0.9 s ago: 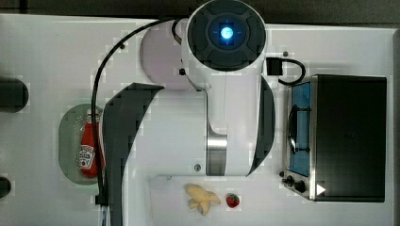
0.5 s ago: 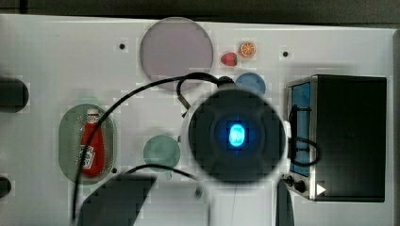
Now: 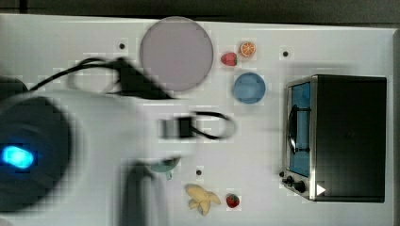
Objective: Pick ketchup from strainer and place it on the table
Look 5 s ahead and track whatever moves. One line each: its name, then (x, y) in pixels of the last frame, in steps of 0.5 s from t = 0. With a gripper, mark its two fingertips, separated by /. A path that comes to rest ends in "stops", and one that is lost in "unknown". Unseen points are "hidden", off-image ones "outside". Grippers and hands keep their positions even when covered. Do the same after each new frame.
red ketchup bottle: hidden (92, 145) (92, 145) (92, 145) (93, 145) (92, 142) (92, 142) (88, 135) (84, 122) (81, 109) (165, 89)
gripper: (164, 141)/(126, 112) (78, 170)/(42, 161) (59, 173)/(24, 170) (91, 167)/(61, 167) (98, 166)/(70, 168) (98, 161)/(70, 161) (101, 158)/(83, 157) (96, 156)/(77, 155) (65, 155)/(43, 150) (76, 138)/(54, 130) (161, 101)/(139, 91)

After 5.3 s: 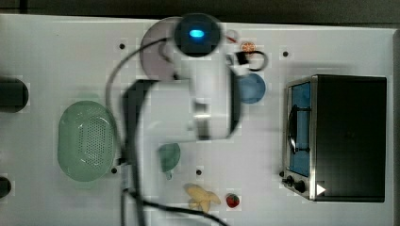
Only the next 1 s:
red ketchup bottle: (218, 77) (240, 85) (216, 106)
gripper: (212, 100)/(191, 90) (239, 108)/(220, 97) (221, 130)/(201, 120)

